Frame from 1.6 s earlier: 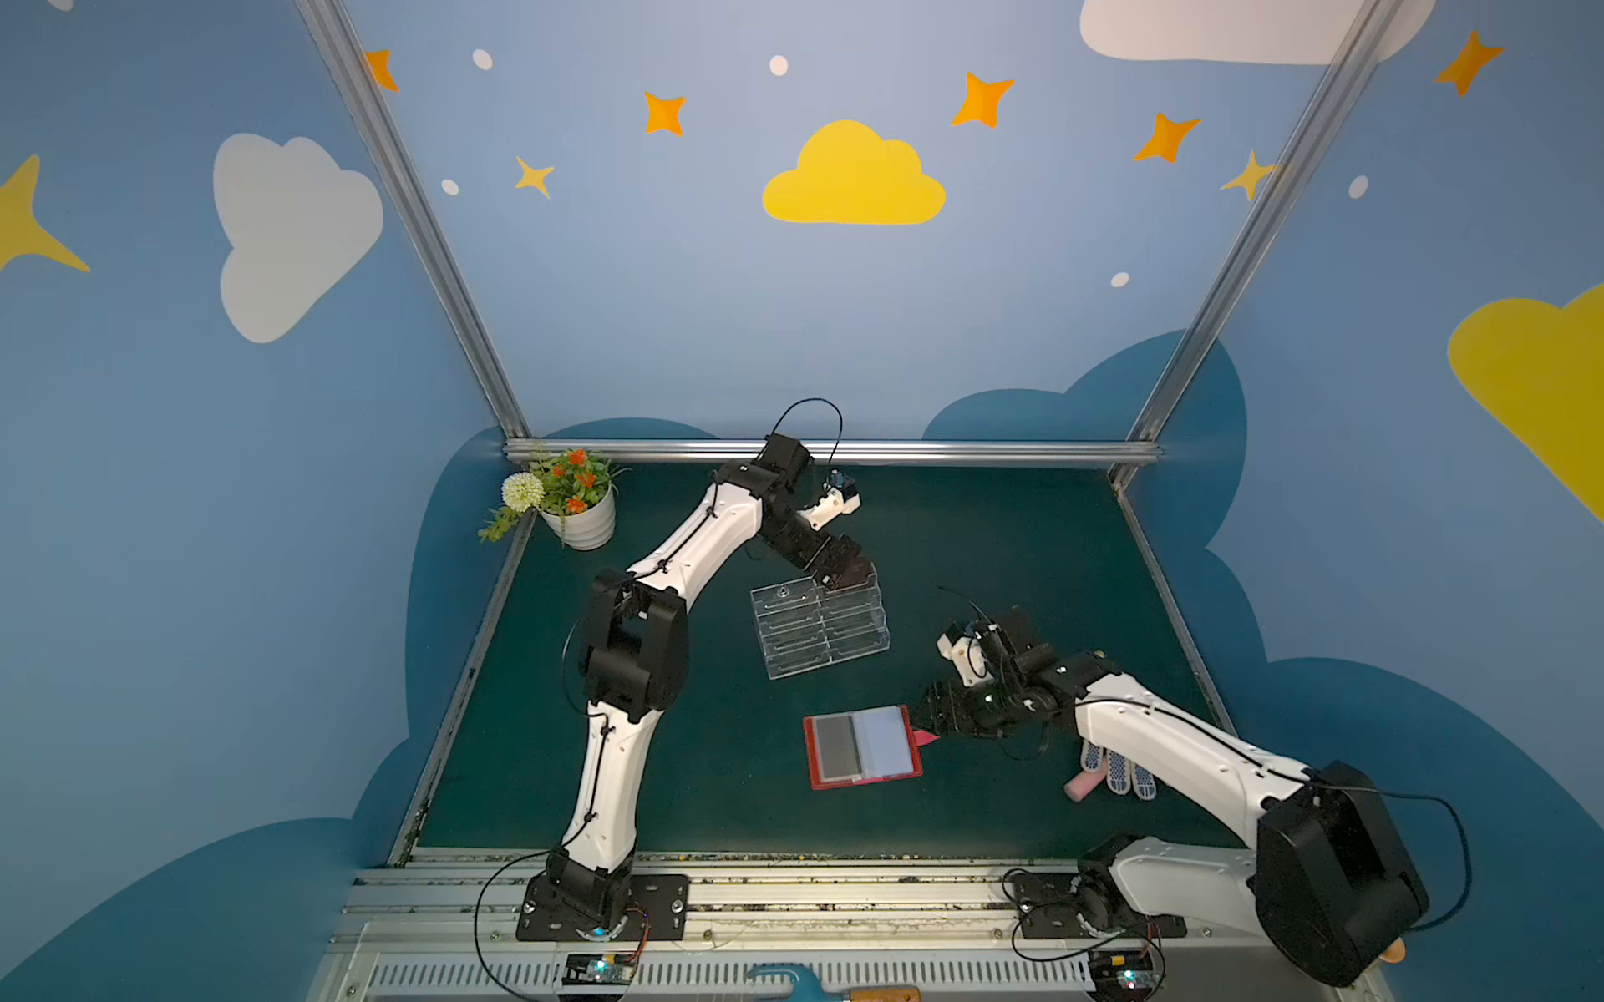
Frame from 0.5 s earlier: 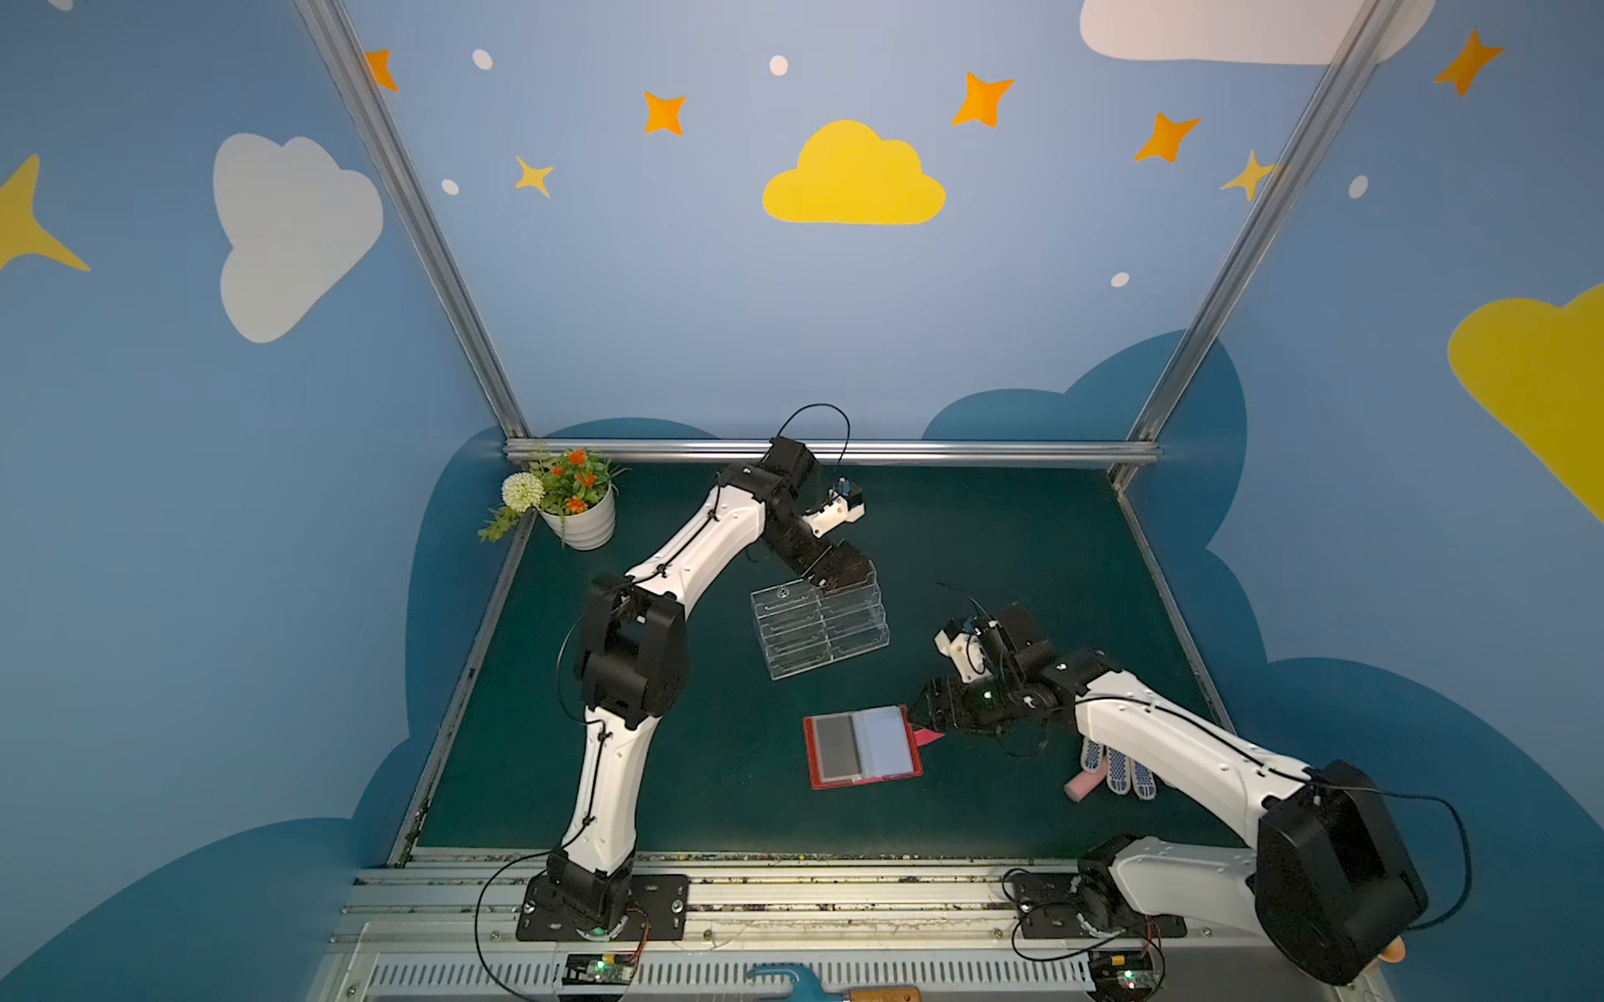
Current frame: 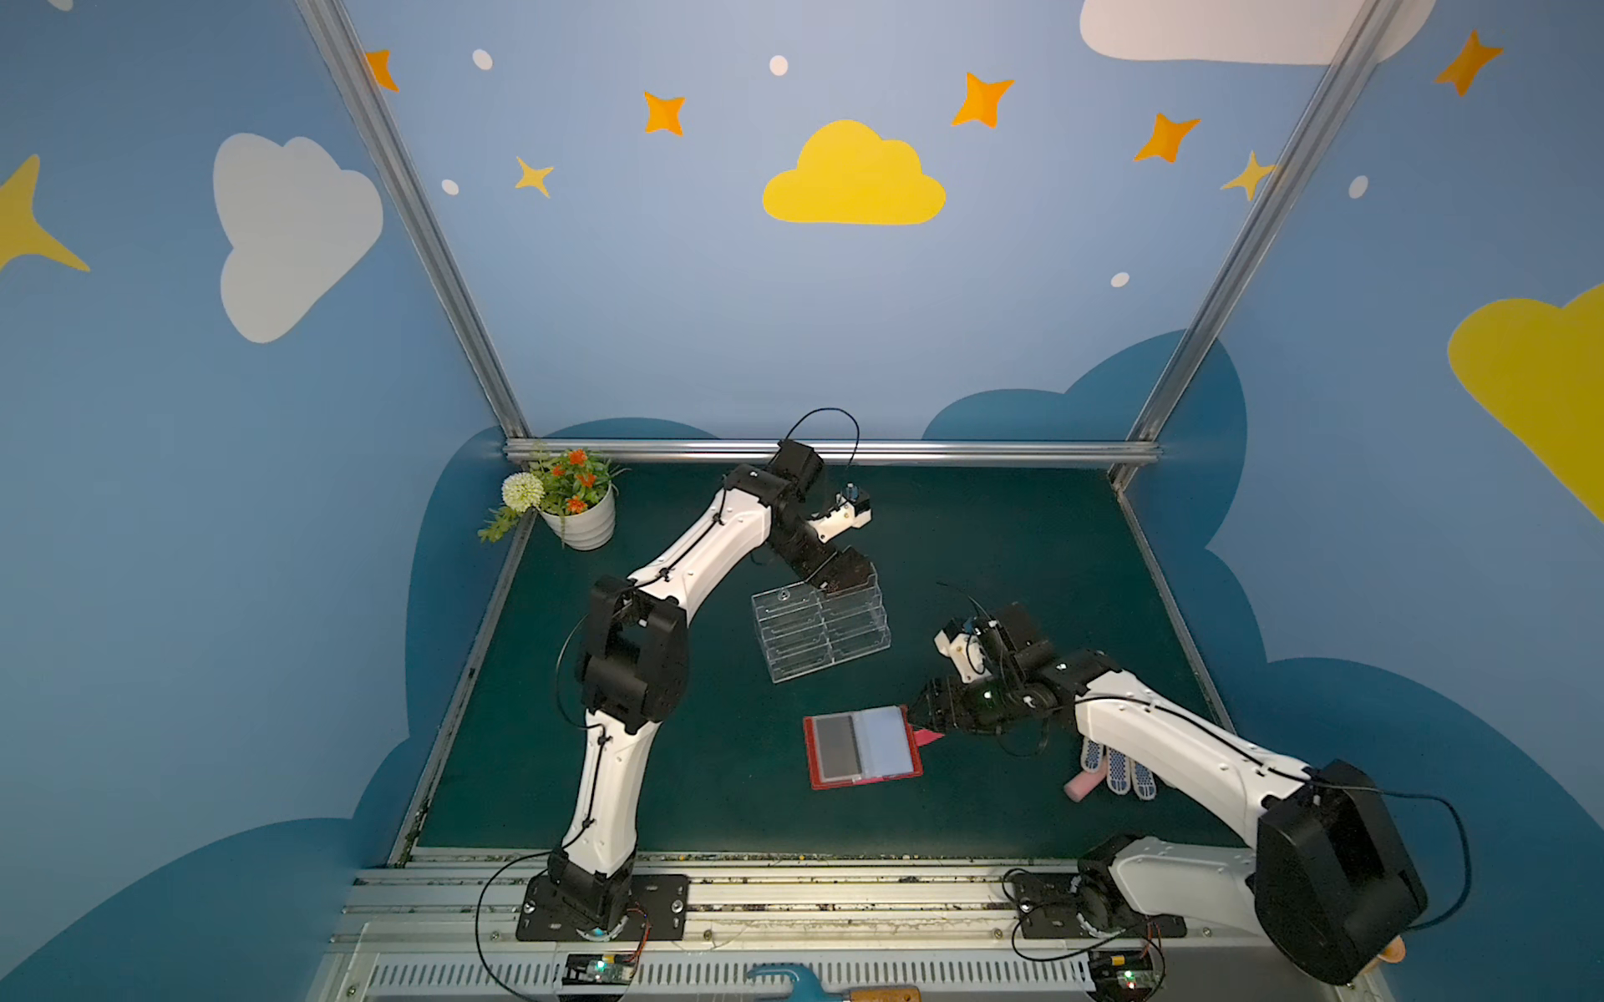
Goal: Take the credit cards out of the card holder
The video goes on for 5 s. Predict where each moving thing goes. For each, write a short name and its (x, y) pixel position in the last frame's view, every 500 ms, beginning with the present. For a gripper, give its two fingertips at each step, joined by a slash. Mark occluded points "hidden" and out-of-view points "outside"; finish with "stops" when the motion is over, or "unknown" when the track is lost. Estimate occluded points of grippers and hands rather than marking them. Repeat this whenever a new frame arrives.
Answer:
left gripper: (835, 581)/(860, 566) (830, 575)/(855, 559) (825, 569)/(850, 551) (819, 549)/(839, 509) (759, 626)/(774, 576) (769, 717)/(782, 680) (800, 747)/(810, 726) stops
right gripper: (915, 721)/(917, 699) (915, 721)/(917, 699) (915, 721)/(917, 699) (927, 719)/(925, 689) (962, 736)/(960, 694) (942, 742)/(940, 709) (898, 746)/(900, 730) stops

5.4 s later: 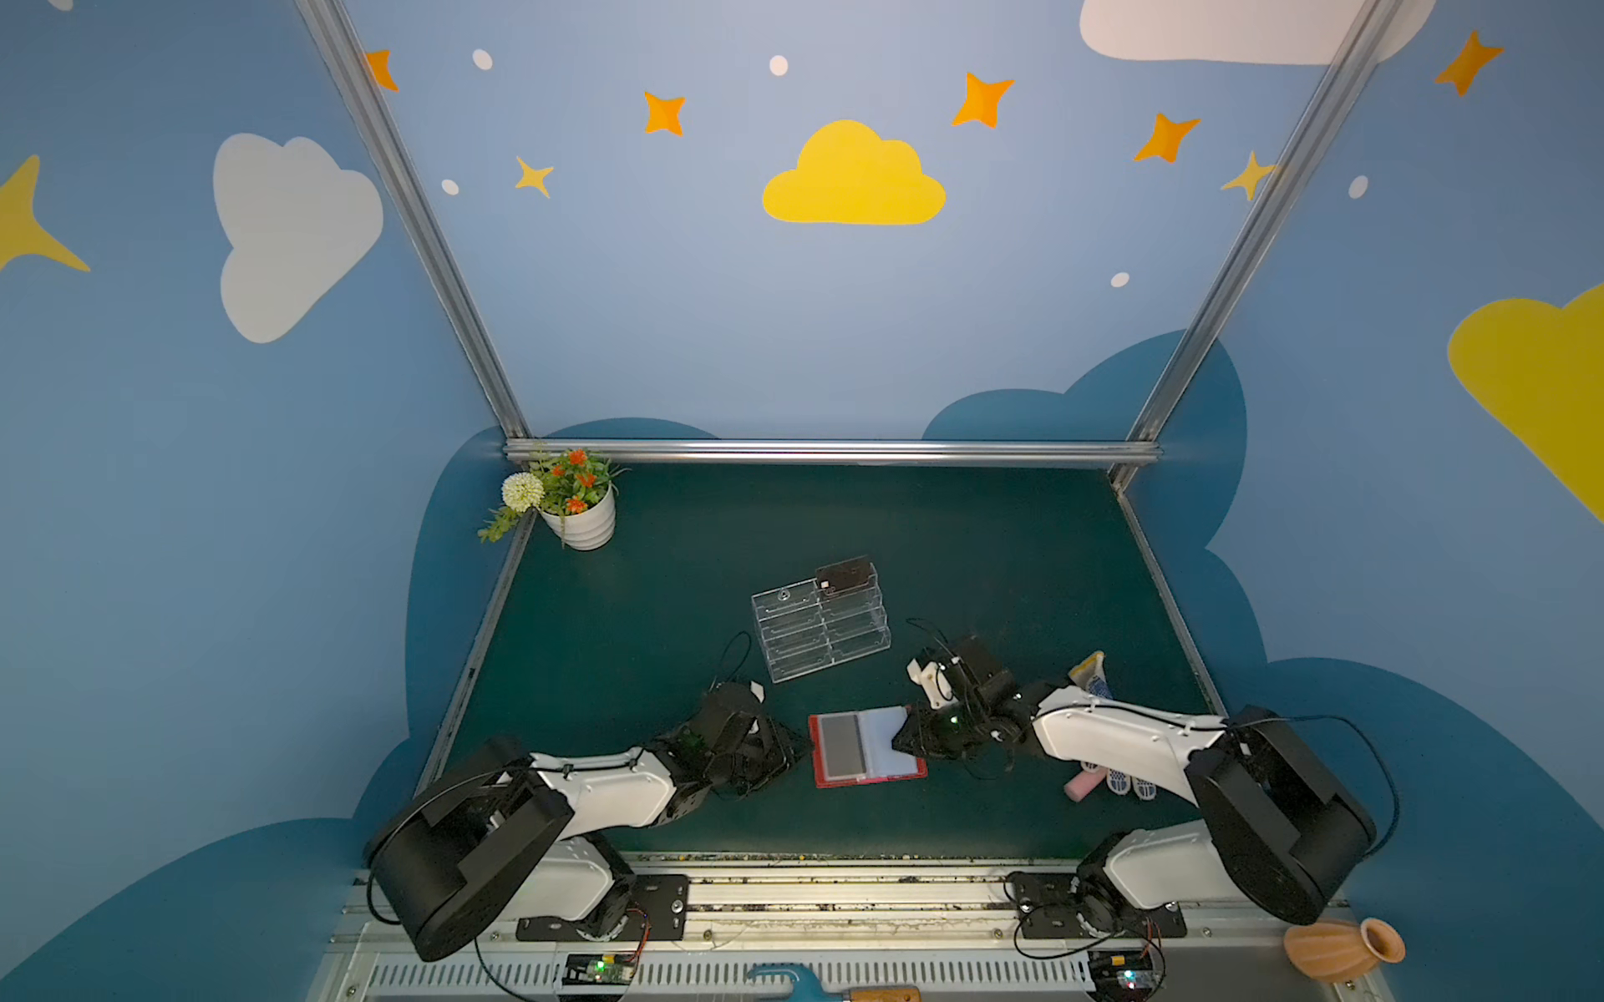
left gripper: (797, 759)/(799, 744) (811, 756)/(815, 742) (823, 750)/(828, 740) (826, 746)/(831, 737) (822, 746)/(827, 739) (822, 746)/(827, 739) (819, 746)/(825, 739) stops
right gripper: (895, 746)/(897, 736) (895, 746)/(897, 736) (895, 746)/(897, 736) (892, 746)/(891, 732) (886, 744)/(874, 720) (847, 762)/(840, 729) (835, 764)/(830, 734) (827, 762)/(822, 739) (832, 759)/(827, 739) (867, 757)/(860, 724) (907, 746)/(902, 716)

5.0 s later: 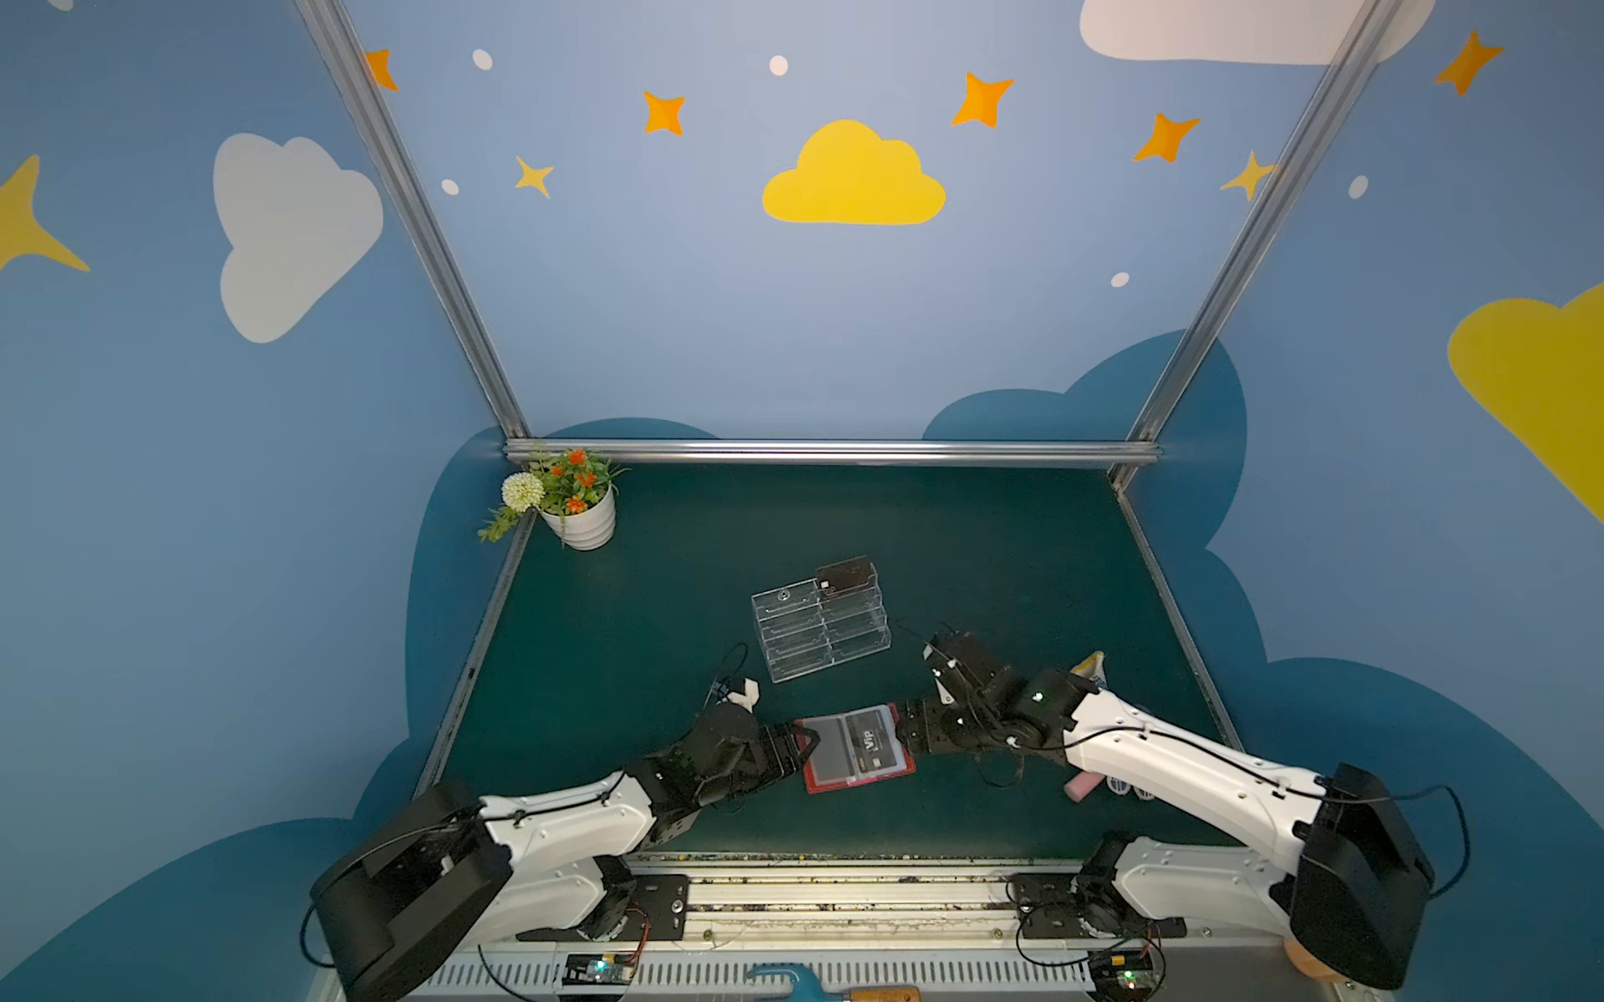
black credit card with lettering: (870, 741) (870, 741) (869, 742) (866, 744) (865, 744) (862, 744) (862, 744) (860, 744) (849, 746) (841, 746) (826, 746)
left gripper: (810, 754)/(815, 731) (808, 742)/(799, 709) (840, 747)/(848, 726) (845, 751)/(852, 735) (847, 749)/(852, 736) (845, 751)/(850, 739) (845, 751)/(850, 741) (845, 749)/(850, 741) (834, 749)/(839, 741) (828, 751)/(833, 743) (815, 749)/(820, 742)
right gripper: (907, 746)/(902, 716) (910, 737)/(906, 715) (896, 729)/(895, 717) (886, 730)/(886, 720) (882, 731)/(882, 721) (880, 731)/(880, 724) (877, 731)/(877, 724) (877, 731)/(877, 724) (875, 731)/(877, 724) (881, 737)/(881, 728) (898, 733)/(896, 719)

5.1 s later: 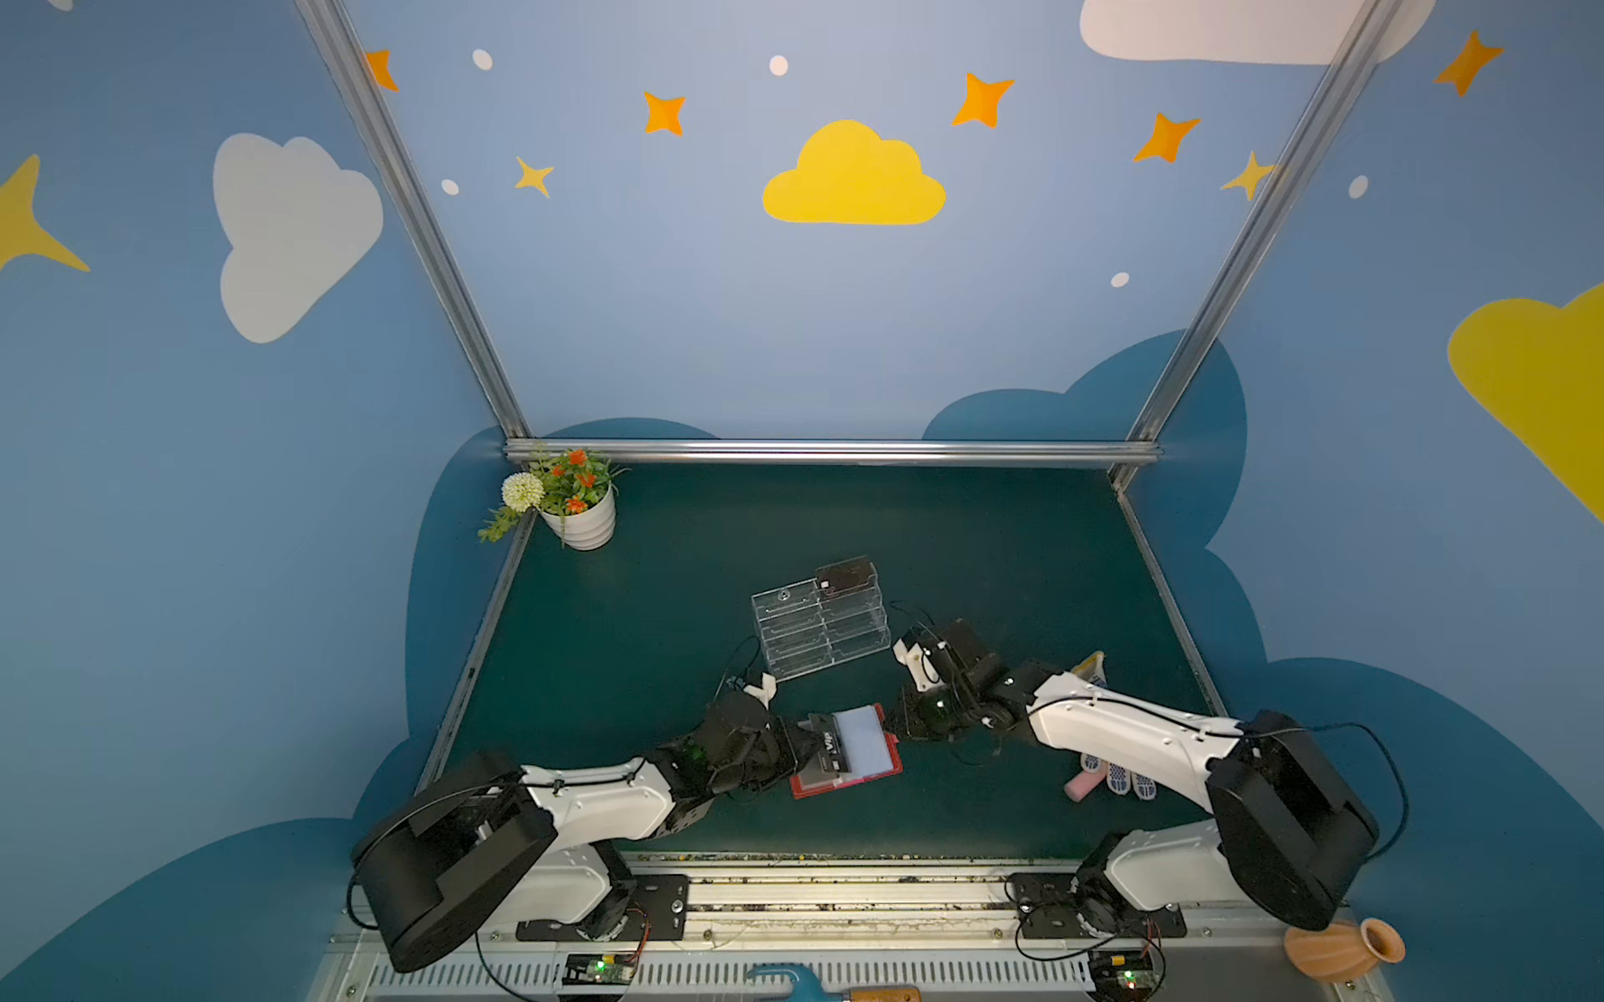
black credit card with lettering: (822, 746) (819, 746) (823, 746) (826, 746) (827, 746) (815, 728) (797, 666) (778, 594) (767, 563) stops
left gripper: (812, 749)/(817, 741) (810, 749)/(815, 741) (814, 750)/(819, 743) (819, 751)/(824, 744) (819, 751)/(825, 744) (808, 733)/(813, 726) (792, 669)/(797, 662) (772, 599)/(777, 591) (759, 568)/(764, 560) stops
right gripper: (902, 731)/(900, 716) (880, 734)/(880, 724) (865, 739)/(865, 729) (850, 743)/(850, 733) (849, 744)/(849, 734) (860, 736)/(852, 720) (877, 734)/(867, 709) (892, 713)/(888, 691) (890, 669)/(888, 656) (881, 643)/(882, 633) (875, 615)/(877, 605)

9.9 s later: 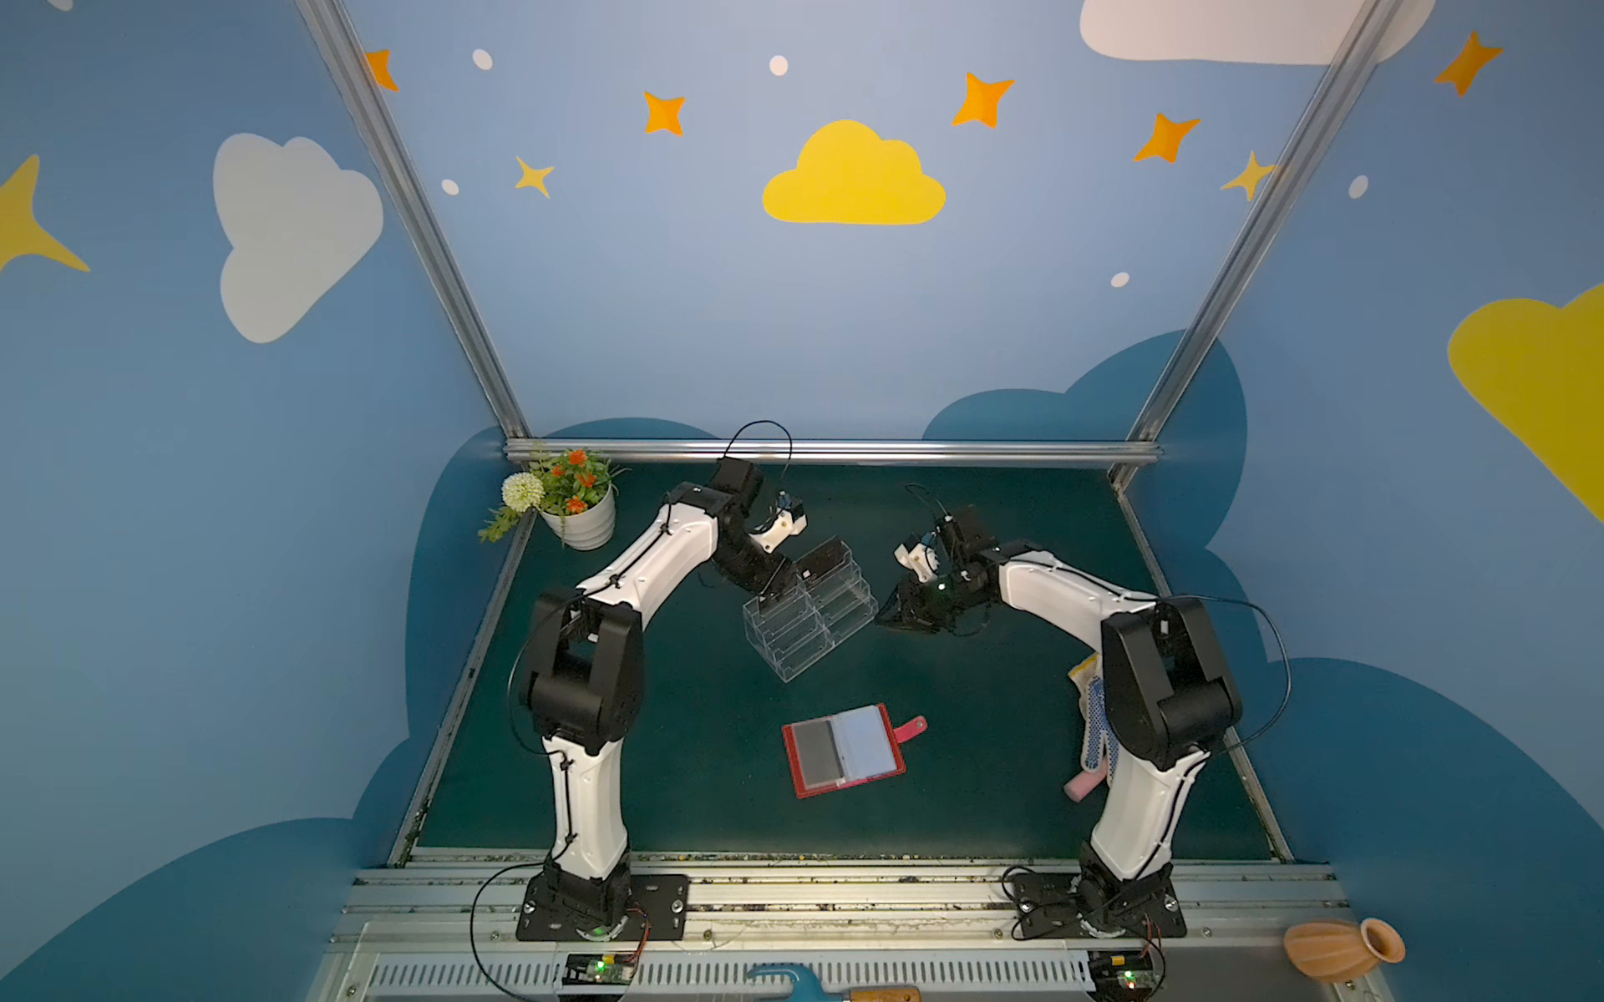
left gripper: (769, 581)/(774, 574) (764, 578)/(769, 571) (759, 577)/(764, 570) (760, 583)/(765, 576) (761, 589)/(766, 581) (761, 594)/(772, 582) (757, 596)/(781, 579) (757, 584)/(778, 552) (758, 662)/(758, 623) (763, 744)/(763, 714) (780, 762)/(788, 742)
right gripper: (880, 621)/(882, 609) (878, 623)/(881, 611) (877, 624)/(880, 614) (876, 625)/(879, 615) (875, 626)/(878, 616) (875, 626)/(877, 616) (875, 626)/(877, 616) (881, 631)/(882, 618) (885, 700)/(882, 683) (882, 745)/(880, 732) (883, 746)/(883, 736)

